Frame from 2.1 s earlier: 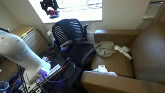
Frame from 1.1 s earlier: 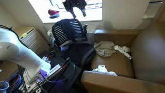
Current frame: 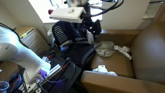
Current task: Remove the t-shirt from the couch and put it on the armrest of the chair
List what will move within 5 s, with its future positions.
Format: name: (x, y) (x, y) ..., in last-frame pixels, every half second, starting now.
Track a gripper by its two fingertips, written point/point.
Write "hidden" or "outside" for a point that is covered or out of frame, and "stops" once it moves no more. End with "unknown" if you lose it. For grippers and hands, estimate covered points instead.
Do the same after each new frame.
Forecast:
gripper: (96, 40)/(83, 37) (111, 45)/(98, 42) (110, 46)/(97, 43) (97, 55)/(87, 48) (101, 59)/(91, 56) (103, 60)/(93, 57) (106, 71)/(97, 68) (103, 72)/(95, 72) (106, 71)/(98, 71) (99, 61)/(93, 63) (97, 57)/(93, 61)

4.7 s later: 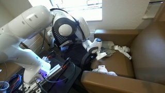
gripper: (97, 58)/(92, 61) (98, 57)/(94, 61) (96, 51)/(94, 56) (96, 50)/(95, 55) (95, 53)/(97, 58) (96, 50)/(99, 55) (96, 50)/(99, 54) (96, 50)/(99, 54) (97, 48)/(100, 53) (103, 47)/(104, 52) (100, 48)/(102, 53)

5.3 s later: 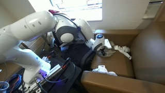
grey t-shirt: (105, 49) (105, 49) (105, 48) (105, 47) (104, 41) (95, 31) (74, 34) (76, 33) (68, 32) (62, 35) (57, 38)
gripper: (101, 50)/(103, 55) (101, 49)/(102, 52) (102, 50)/(102, 50) (104, 38)/(104, 38) (103, 21)/(103, 21) (88, 5)/(88, 5) (74, 4)/(75, 4) (68, 9)/(69, 9) (60, 10)/(60, 10) (51, 17)/(51, 17) (46, 20)/(46, 20)

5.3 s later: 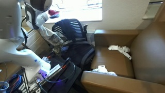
grey t-shirt: (53, 40) (53, 43) (53, 46) (51, 46) (50, 45) (50, 45) (50, 45) (49, 45) (49, 46) (50, 46) (54, 47)
gripper: (36, 23)/(36, 23) (28, 34)/(28, 34) (33, 42)/(34, 42) (33, 40)/(35, 38) (30, 41)/(30, 41) (30, 43)/(31, 42) (26, 47)/(26, 47) (26, 47)/(27, 46) (28, 49)/(28, 48) (27, 50)/(27, 48) (28, 46)/(26, 42)

